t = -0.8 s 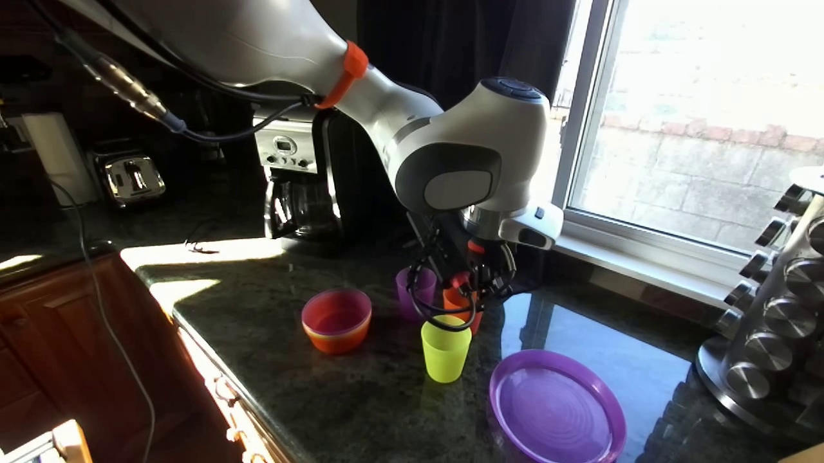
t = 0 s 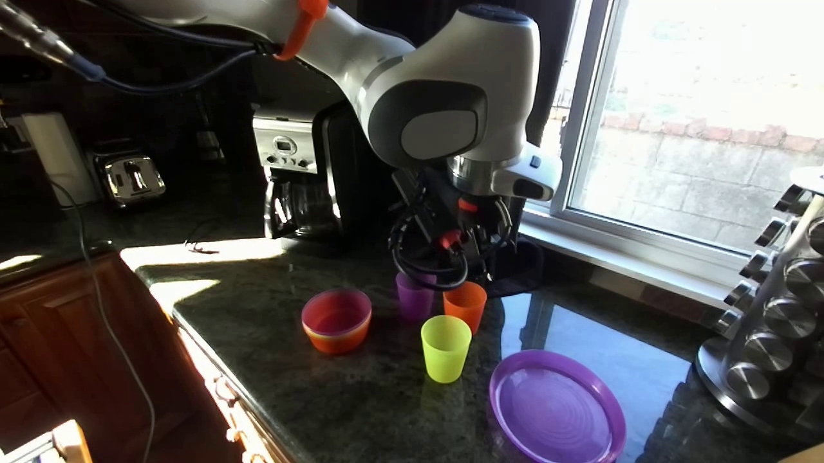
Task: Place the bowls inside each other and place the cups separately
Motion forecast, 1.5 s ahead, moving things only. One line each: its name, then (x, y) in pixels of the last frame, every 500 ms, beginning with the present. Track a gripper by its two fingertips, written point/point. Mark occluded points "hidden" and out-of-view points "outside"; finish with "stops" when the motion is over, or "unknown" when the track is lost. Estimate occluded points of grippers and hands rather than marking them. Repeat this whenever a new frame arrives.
gripper: (489, 284)/(463, 246) (473, 279)/(445, 242) (450, 282)/(421, 245) (438, 284)/(409, 248)

